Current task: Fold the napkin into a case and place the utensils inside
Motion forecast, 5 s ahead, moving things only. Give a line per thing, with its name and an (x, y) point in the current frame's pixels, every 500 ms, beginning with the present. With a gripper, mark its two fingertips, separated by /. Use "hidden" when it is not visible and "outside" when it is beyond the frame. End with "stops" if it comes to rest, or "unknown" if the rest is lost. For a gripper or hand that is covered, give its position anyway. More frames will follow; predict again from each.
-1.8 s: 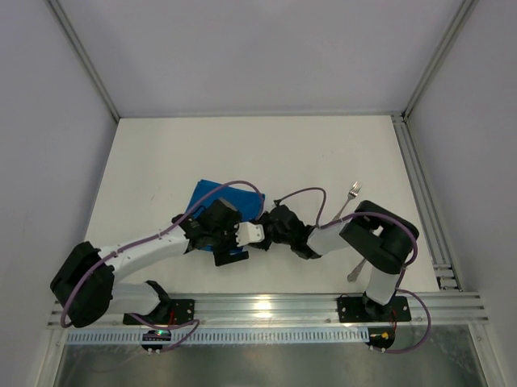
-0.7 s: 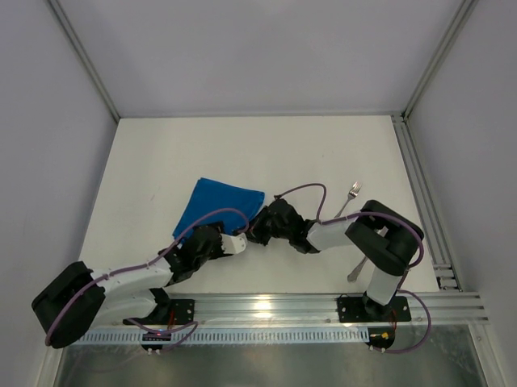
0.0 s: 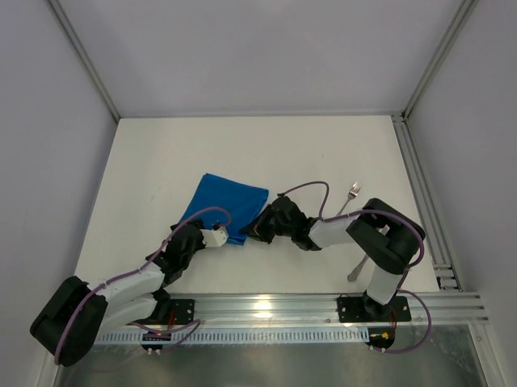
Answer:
blue cloth napkin: (224, 208) (226, 208) (230, 208) (228, 205) (226, 203) (226, 202) (226, 201) (229, 199) (249, 194) (303, 196) (349, 203)
robot's left gripper: (183, 221)/(189, 233) (184, 228)/(184, 230) (186, 219)/(192, 232) (199, 229)/(205, 256) (208, 218)/(217, 243) (199, 215)/(205, 229) (185, 214)/(189, 221) (195, 215)/(195, 215) (218, 218)/(218, 218) (272, 217)/(272, 217) (330, 224)/(330, 224)
robot's right gripper: (240, 231)/(240, 231) (241, 232)/(241, 232) (241, 231)/(241, 231) (233, 221)/(233, 221) (230, 213)/(230, 213) (232, 215)/(232, 215) (233, 217)/(233, 217) (239, 212)/(239, 212) (258, 192)/(258, 192) (315, 178)/(315, 178) (370, 179)/(370, 179)

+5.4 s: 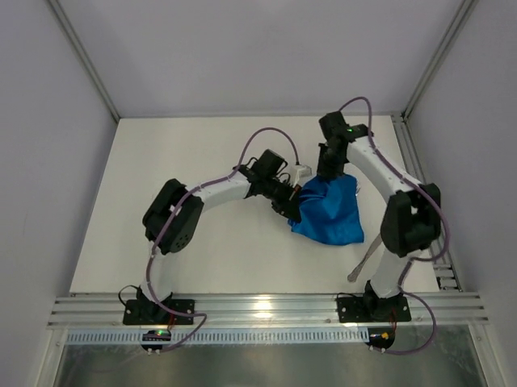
blue cloth napkin: (327, 210) (289, 194) (282, 194) (280, 193) (280, 193) (280, 193) (280, 193) (280, 192) (280, 191) (275, 192) (270, 193)
robot's left gripper: (301, 221)/(301, 221) (262, 220)/(262, 220) (248, 216)/(254, 216) (231, 211)/(237, 212) (255, 228)/(260, 239) (253, 224)/(256, 232) (256, 221)/(259, 228) (257, 222)/(257, 222) (259, 212)/(259, 212) (241, 214)/(241, 214) (235, 213)/(237, 220)
robot's right gripper: (322, 181)/(322, 181) (267, 171)/(267, 171) (244, 158)/(258, 163) (261, 156)/(276, 160) (314, 197)/(320, 199) (319, 201)/(324, 202) (318, 205)/(323, 207) (317, 206)/(322, 207) (319, 209)/(322, 210) (318, 215)/(319, 215) (313, 210)/(316, 211)

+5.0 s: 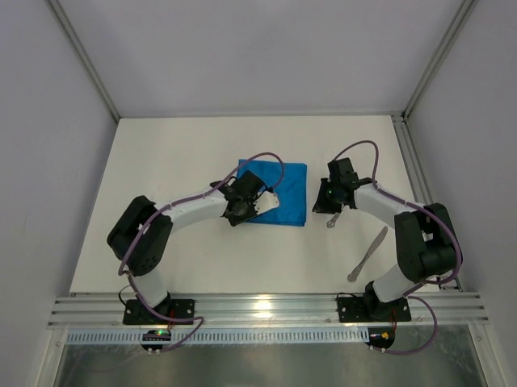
blue cloth napkin: (271, 193) (269, 193) (269, 193) (270, 193) (270, 193) (270, 193) (270, 193) (267, 196) (267, 198) stops
robot's left gripper: (235, 213)/(237, 220) (225, 195)/(228, 197) (221, 214)/(226, 216) (227, 213)/(231, 214) (230, 213)/(230, 213) (231, 213)/(231, 213) (231, 213)/(231, 213) (229, 218)/(229, 218) (229, 221)/(229, 221) stops
robot's right gripper: (314, 210)/(316, 211) (289, 209)/(294, 210) (241, 209)/(248, 208) (235, 215)/(242, 213) (235, 218)/(243, 216) (235, 217)/(235, 217) (233, 217)/(233, 217) (225, 222)/(234, 218) (231, 225)/(239, 221) (233, 222)/(234, 222) (229, 221)/(229, 221)

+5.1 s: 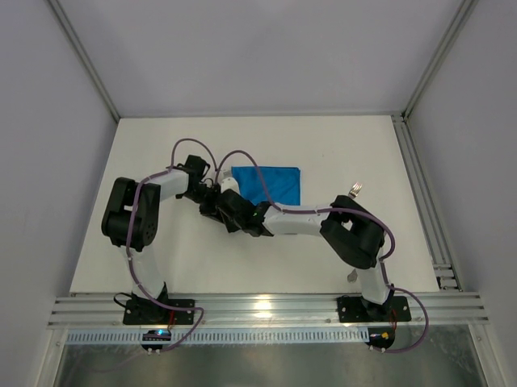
robot's left gripper: (228, 223)/(228, 223) (226, 223)/(226, 223) (216, 223)/(220, 223) (216, 205)/(223, 208) (223, 223)/(224, 223) (220, 223)/(222, 224) (228, 233)/(229, 234) (229, 238)/(231, 240) (219, 181)/(227, 184) (219, 180)/(228, 181) (228, 182)/(228, 182)
robot's right gripper: (229, 221)/(229, 221) (225, 220)/(226, 220) (226, 216)/(236, 211) (264, 202)/(268, 201) (282, 212)/(282, 212) (281, 206)/(282, 206) (281, 216)/(281, 216) (285, 221)/(285, 221) (294, 175)/(303, 176) (287, 176)/(296, 177) (288, 176)/(289, 176)

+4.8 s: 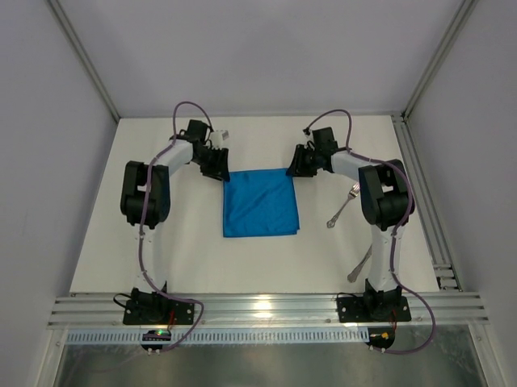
blue cloth napkin: (260, 203) (259, 208) (258, 221) (258, 234) (262, 232) (262, 232) (262, 232) (262, 232) (262, 232) (264, 230) (269, 226)
robot's left gripper: (223, 180)/(230, 180) (228, 185)/(228, 185) (224, 202)/(224, 202) (224, 209)/(224, 209) (221, 207)/(224, 208) (218, 202)/(223, 206) (220, 247)/(211, 267) (231, 257)/(214, 269) (231, 255)/(221, 262) (230, 256)/(230, 256) (237, 246)/(237, 246)
robot's right gripper: (287, 174)/(292, 175) (289, 182)/(289, 182) (290, 206)/(290, 206) (290, 202)/(290, 202) (291, 199)/(293, 199) (298, 196)/(303, 196) (275, 224)/(276, 224) (269, 234)/(270, 234) (267, 238)/(268, 238) (266, 238)/(267, 238) (275, 225)/(279, 223)

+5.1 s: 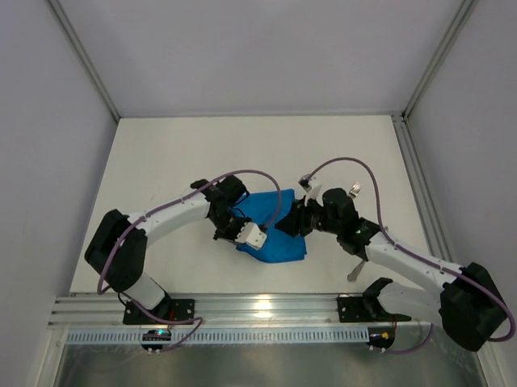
blue cloth napkin: (269, 226) (265, 225) (266, 224) (266, 223) (264, 228) (257, 235) (252, 238) stops
robot's left gripper: (237, 245)/(237, 245) (238, 242)/(238, 242) (238, 240)/(238, 240) (236, 236)/(236, 236) (233, 235)/(233, 238) (210, 233)/(210, 251) (197, 231)/(200, 256) (213, 235)/(209, 264) (214, 231)/(213, 245) (213, 238)/(213, 238) (213, 238)/(213, 238)
robot's right gripper: (276, 225)/(281, 222) (270, 257)/(278, 235) (263, 263)/(272, 242) (260, 252)/(264, 242) (263, 249)/(263, 249) (257, 259)/(257, 259) (249, 261)/(249, 261) (242, 260)/(242, 260) (241, 258)/(241, 258) (242, 257)/(244, 256) (244, 235)/(248, 227)

